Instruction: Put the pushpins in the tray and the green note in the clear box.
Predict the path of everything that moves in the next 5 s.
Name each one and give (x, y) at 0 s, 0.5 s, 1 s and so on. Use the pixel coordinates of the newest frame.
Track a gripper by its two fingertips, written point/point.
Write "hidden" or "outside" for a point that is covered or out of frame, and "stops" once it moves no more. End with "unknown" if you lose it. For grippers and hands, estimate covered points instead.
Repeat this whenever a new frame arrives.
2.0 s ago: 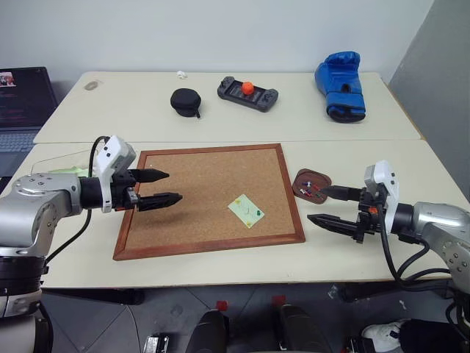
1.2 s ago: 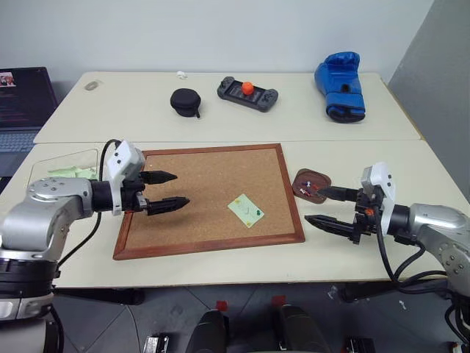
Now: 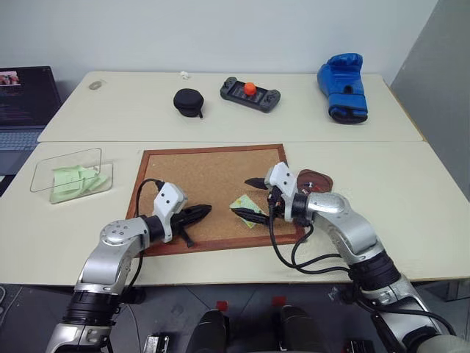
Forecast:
yellow pushpin: (240, 202) (239, 203) (237, 201) (238, 197) (248, 186) (320, 172) hidden hidden hidden hidden (316, 186)
right gripper: (245, 182)/(231, 210) (239, 193)/(231, 210) (232, 199)/(231, 201) (232, 194)/(232, 196) (242, 184)/(242, 186) (316, 168)/(316, 171) (314, 176)/(314, 179) (315, 171)/(305, 178) (306, 170)/(296, 179) (282, 193)/(274, 205) (260, 204)/(253, 218)

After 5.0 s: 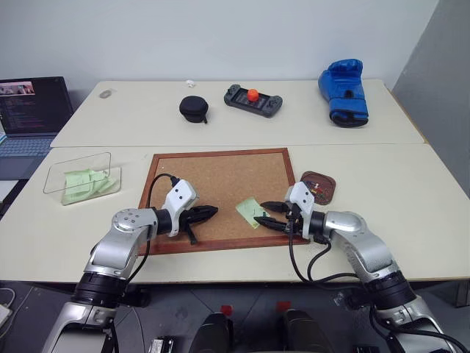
green pushpin: (264, 214) (264, 213) (263, 213) (286, 194) (317, 175) hidden hidden hidden (311, 182) stops
right gripper: (260, 204)/(253, 218) (260, 207)/(256, 216) (258, 210)/(258, 213) (282, 191)/(282, 193) (313, 172)/(313, 174) (317, 170)/(315, 175) (318, 168)/(310, 179) (275, 192)/(272, 206) (246, 213)/(243, 227) (246, 217)/(245, 226) (248, 215)/(248, 217)

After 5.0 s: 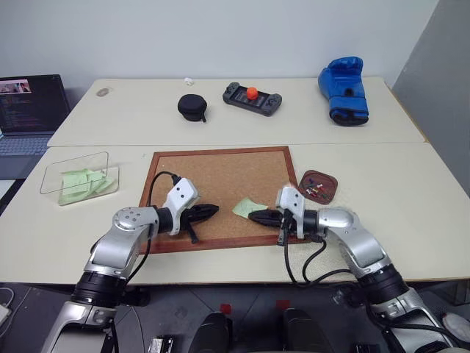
green paper note: (250, 210) (248, 196) (250, 185) (245, 184) (240, 183) (239, 185) (250, 186) (273, 186) (263, 190) (224, 180) (89, 145)
yellow pushpin: (253, 218) (252, 202) (254, 193) (249, 192) (243, 192) (240, 188) (264, 181) (322, 175) (315, 179) (311, 185) hidden
left gripper: (219, 207)/(219, 209) (221, 205)/(221, 207) (228, 188)/(228, 190) (236, 185)/(235, 189) (243, 181)/(239, 189) (245, 181)/(243, 186) (255, 182)/(254, 185) (279, 182)/(279, 185) (269, 187)/(269, 189) (230, 175)/(230, 177) (92, 138)/(93, 140)
right gripper: (248, 215)/(248, 217) (248, 199)/(248, 201) (249, 190)/(249, 193) (244, 189)/(244, 192) (239, 189)/(239, 192) (236, 185)/(236, 188) (259, 178)/(259, 181) (319, 172)/(319, 174) (316, 167)/(309, 171) (307, 160)/(293, 169) (249, 158)/(240, 182)

